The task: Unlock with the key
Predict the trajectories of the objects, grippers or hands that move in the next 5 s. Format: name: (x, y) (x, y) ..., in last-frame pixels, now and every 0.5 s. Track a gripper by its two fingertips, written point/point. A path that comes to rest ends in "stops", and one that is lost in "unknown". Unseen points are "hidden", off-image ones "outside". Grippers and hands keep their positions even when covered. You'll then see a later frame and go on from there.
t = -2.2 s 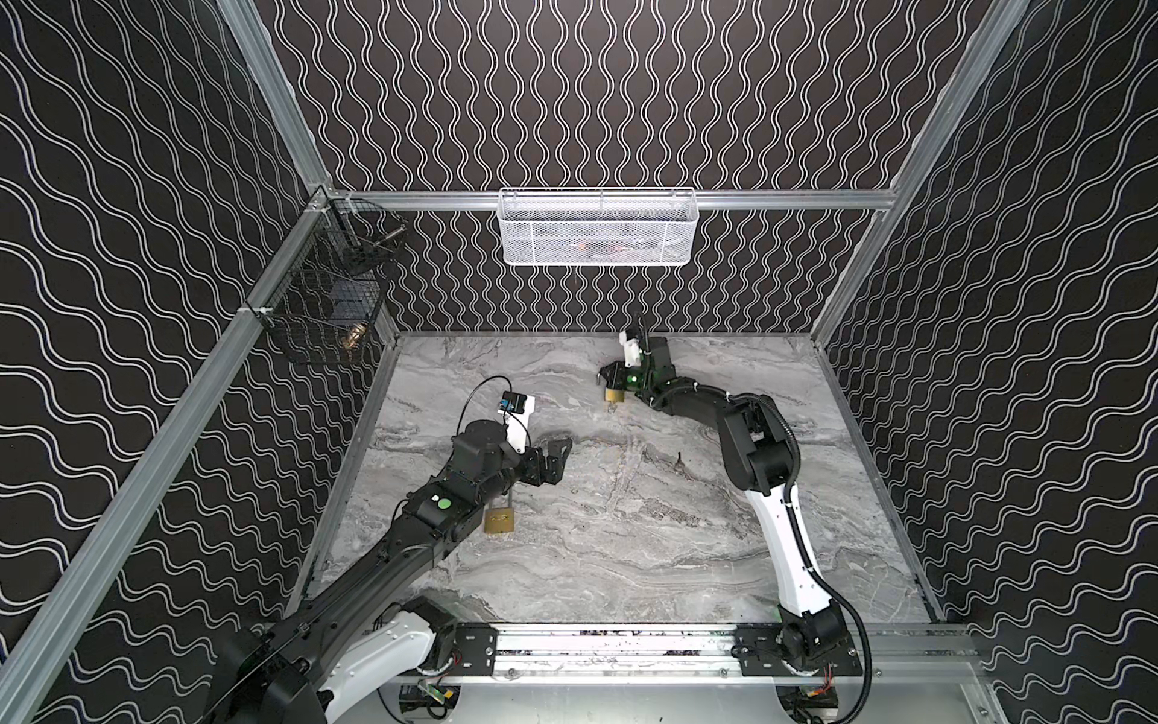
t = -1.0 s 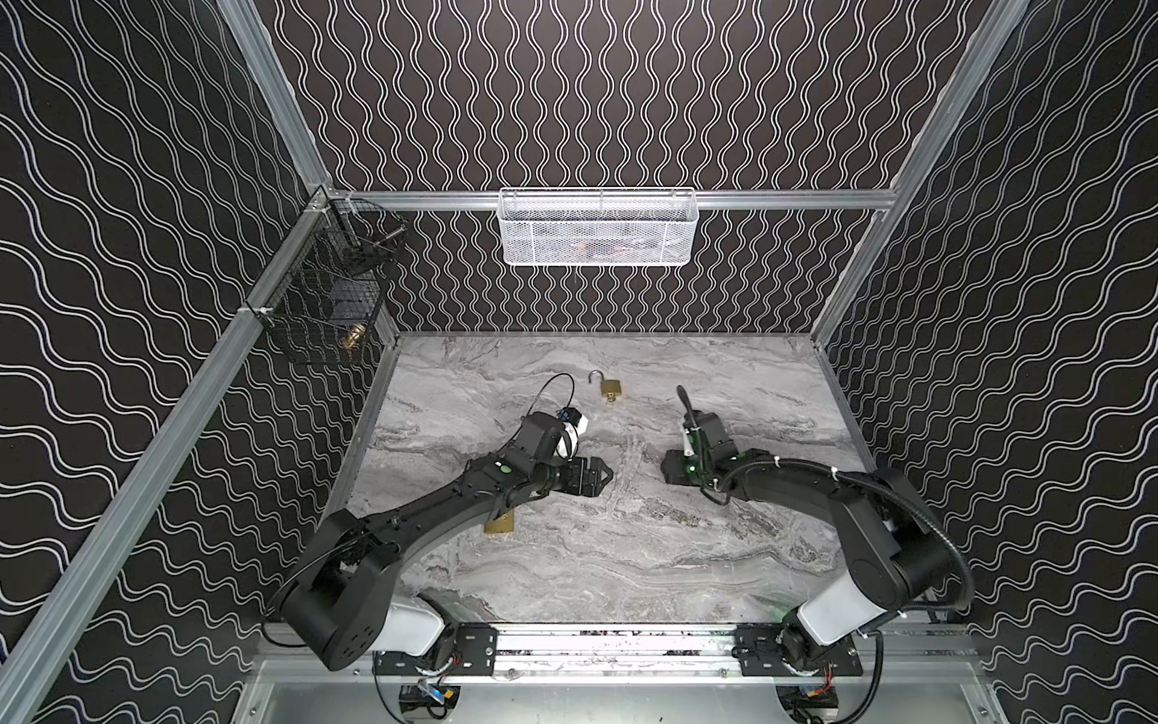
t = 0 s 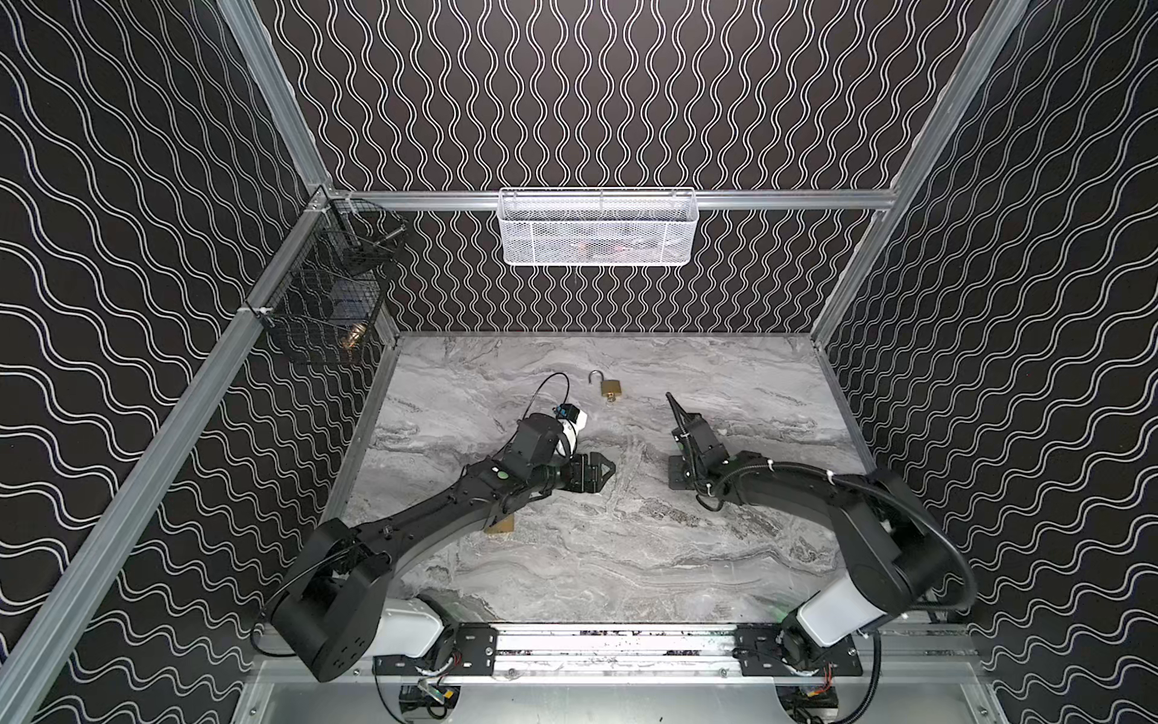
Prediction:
robot's right gripper: (680, 468)/(681, 468) (673, 451)/(674, 451) (668, 472)/(684, 473) (664, 469)/(682, 470) (668, 470)/(679, 470) (672, 473)/(678, 473) (678, 470)/(679, 470) (660, 462)/(680, 460) stops

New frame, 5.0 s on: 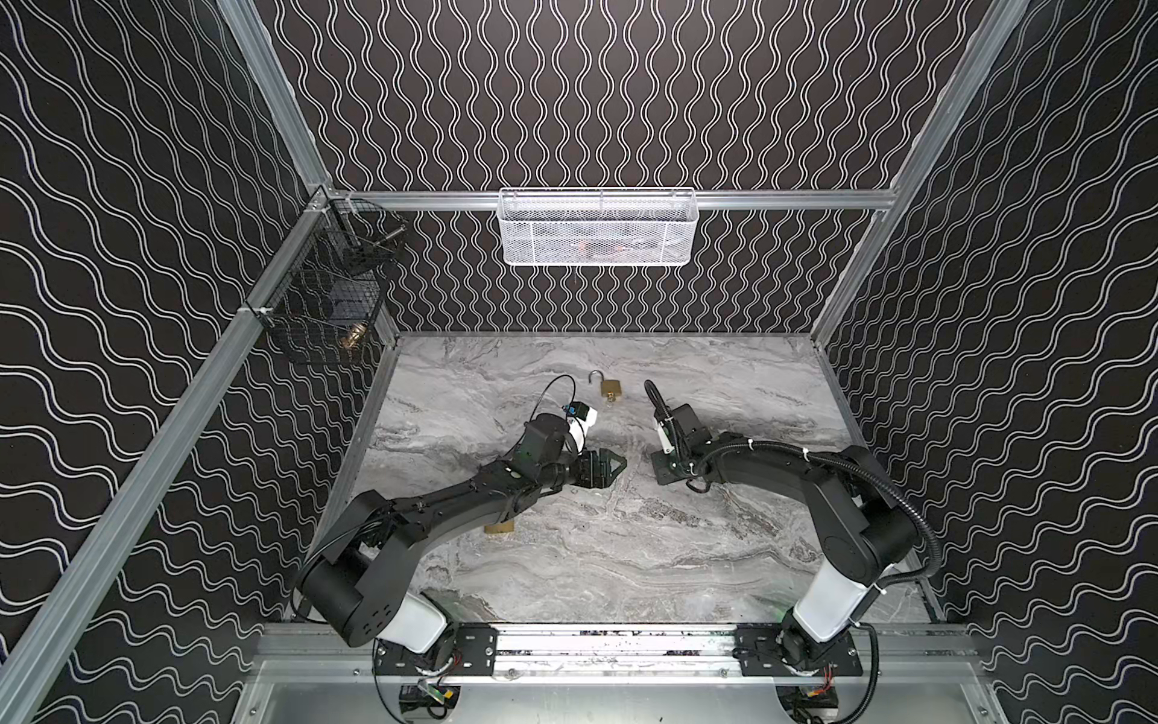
small silver key: hidden hidden (653, 434) (648, 438) (648, 439) (648, 438) hidden hidden (595, 420) (620, 450) (633, 459)
robot's left gripper: (599, 459)/(625, 462) (602, 460)/(626, 466) (610, 460)/(624, 475) (637, 441)/(648, 460) (650, 445)/(654, 453) (650, 444)/(655, 452) (648, 448)/(648, 448) (640, 419)/(640, 419) (586, 420)/(586, 420) (614, 432)/(613, 432) (628, 445)/(628, 445)
robot's right gripper: (663, 464)/(663, 464) (667, 446)/(667, 446) (653, 429)/(654, 429) (651, 433)/(651, 433) (649, 431)/(649, 431) (648, 429)/(649, 428) (650, 430)/(651, 430) (674, 436)/(690, 429) (676, 436)/(696, 423) (654, 446)/(656, 415) (643, 476)/(639, 444)

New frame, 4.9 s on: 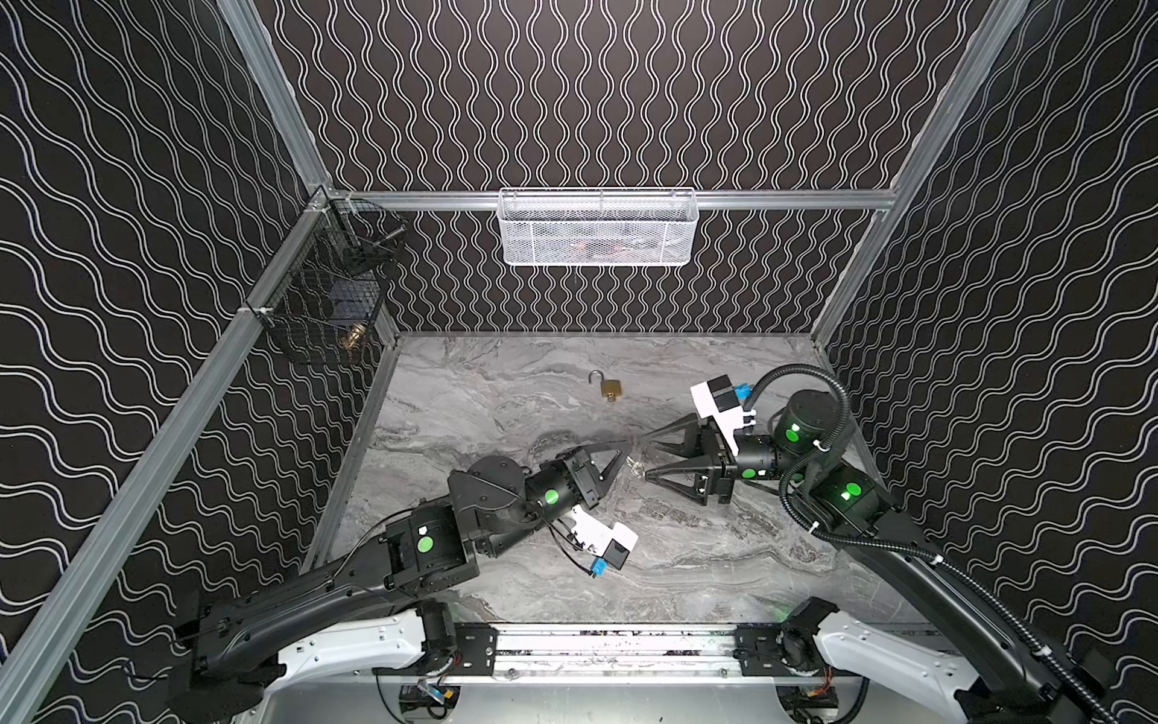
small silver key: (633, 458) (635, 463) (635, 465) (634, 465) (636, 459) (654, 445) (670, 462) (653, 461) (650, 461) (646, 460) (639, 461)
robot's left gripper: (627, 445)/(627, 445) (629, 445)/(629, 446) (629, 447)/(629, 447) (629, 447)/(629, 447) (639, 446)/(622, 450) (569, 423)/(570, 464) (519, 471)/(558, 479) (483, 517)/(516, 508) (485, 520)/(517, 512) (488, 526)/(515, 520) (494, 520)/(518, 513)
robot's right gripper: (647, 474)/(642, 441) (634, 484)/(630, 463) (634, 479)/(631, 465) (633, 474)/(632, 470) (633, 474)/(633, 472) (663, 423)/(664, 422) (668, 472)/(669, 471) (657, 469)/(658, 469) (654, 468)/(655, 468) stops

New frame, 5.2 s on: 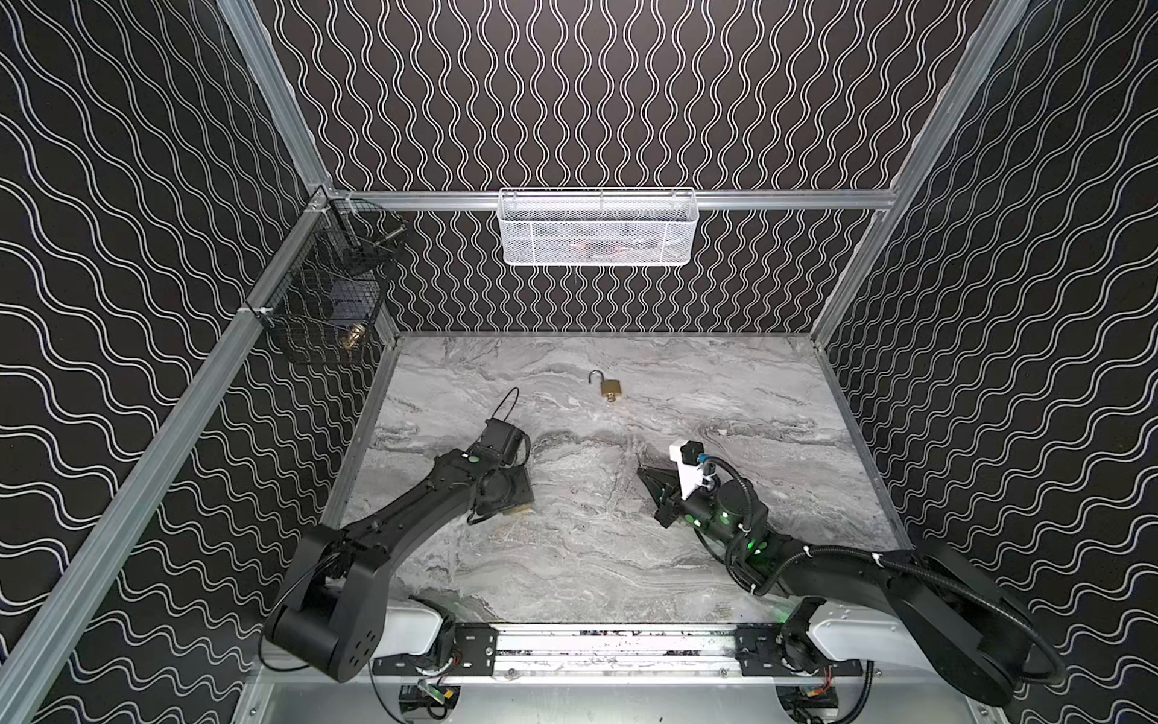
large brass padlock with long shackle: (514, 496) (588, 436) (610, 424) (614, 426) (618, 428) (622, 430) (627, 435) (631, 441) (628, 446) (625, 446) (612, 435)
robot's left gripper: (506, 501)/(529, 493) (580, 447)/(601, 439) (605, 430)/(625, 424) (612, 431)/(633, 425) (613, 433)/(634, 428) (615, 436)/(636, 431) (623, 441)/(644, 437) (627, 445)/(648, 442) (625, 449)/(646, 448) (624, 449)/(643, 450) (607, 435)/(626, 435)

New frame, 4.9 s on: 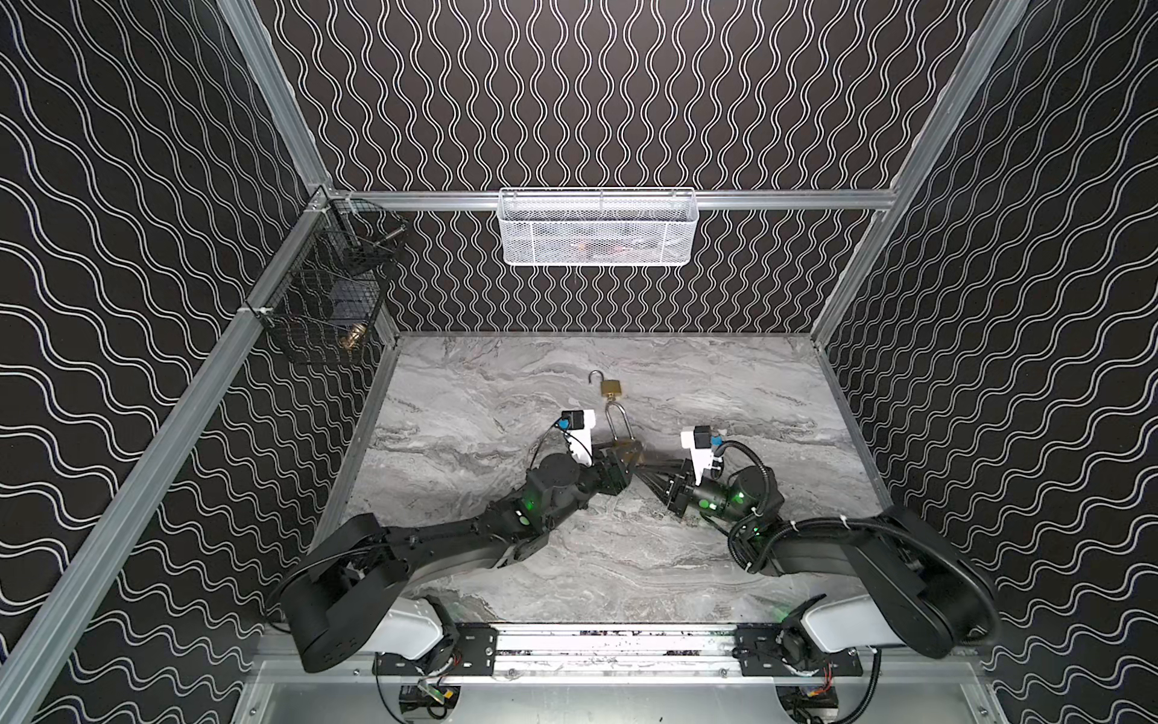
large brass padlock with long shackle: (624, 442) (599, 439) (614, 471) (604, 469) (604, 470) (605, 471) (612, 472) (621, 469) (619, 472) (631, 485) (633, 480)
small silver key: (633, 467) (605, 465) (610, 497) (603, 494) (603, 496) (604, 497) (610, 499) (619, 494) (615, 500) (639, 509) (639, 505)
robot's left gripper: (619, 442)/(637, 443) (599, 446)/(617, 454) (612, 470)/(628, 485) (598, 467)/(617, 480) (596, 466)/(616, 479) (597, 466)/(616, 479) (603, 465)/(610, 469) (593, 464)/(621, 489) (609, 463)/(631, 490) (629, 491)/(631, 495) (629, 473)/(637, 487)
robot's right gripper: (636, 469)/(639, 464) (645, 469)/(662, 450) (641, 429)/(661, 407) (613, 433)/(625, 423) (620, 436)/(636, 424) (605, 433)/(613, 425) (608, 436)/(609, 435) (623, 430)/(624, 429) (622, 438)/(622, 437) (620, 447)/(621, 444) (622, 435)/(623, 433)

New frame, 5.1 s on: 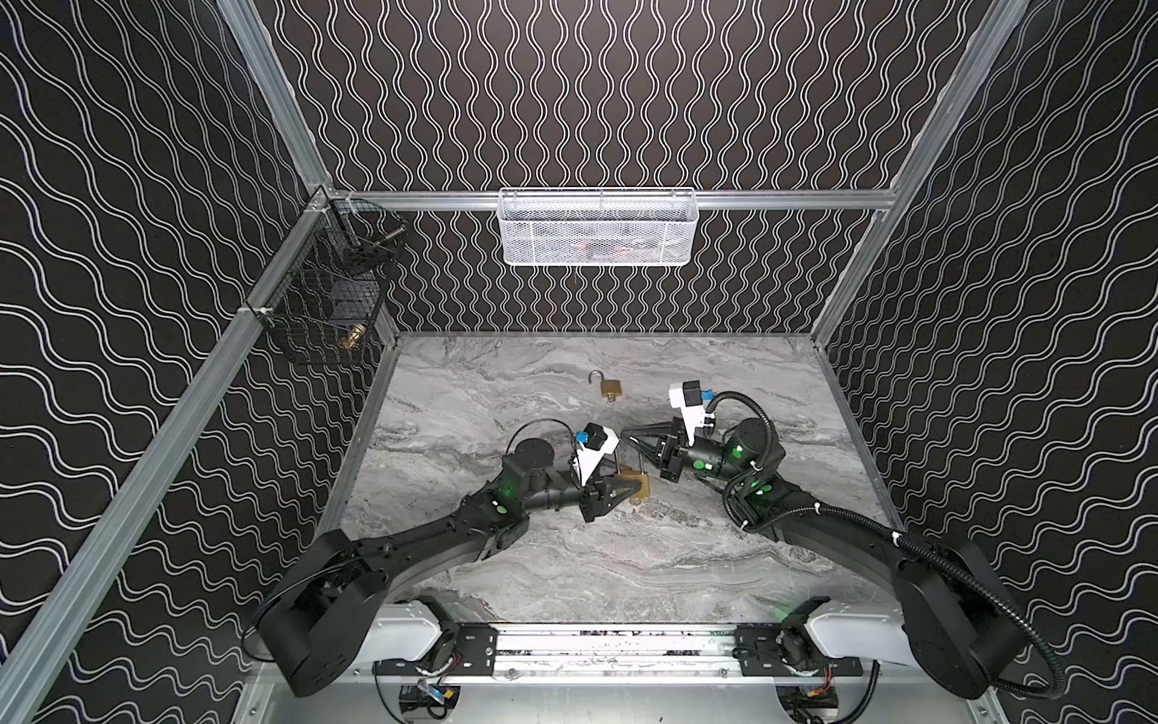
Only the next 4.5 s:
large brass padlock with long shackle: (633, 480) (642, 480) (631, 461) (620, 442) (612, 436) (609, 439) (605, 444) (601, 451) (613, 467) (621, 473)
small silver key: (639, 505) (650, 507) (639, 488) (628, 469) (621, 463) (618, 466) (613, 471) (606, 478) (619, 494) (627, 500)
robot's left gripper: (632, 472)/(639, 485) (642, 482)/(645, 486) (634, 471)/(636, 474) (611, 439)/(614, 440) (611, 440)/(615, 439) (609, 438)/(612, 438) (607, 442)/(610, 441) (589, 441)/(593, 441) (613, 472)/(615, 475) (620, 475)/(622, 478)
robot's right gripper: (623, 433)/(623, 431) (627, 433)/(627, 431) (640, 426)/(643, 422) (651, 457)/(668, 447) (616, 470)/(639, 455) (614, 462)/(625, 454) (614, 458)/(615, 457) (620, 460)/(641, 446) (617, 441)/(632, 415) (609, 430)/(610, 424)

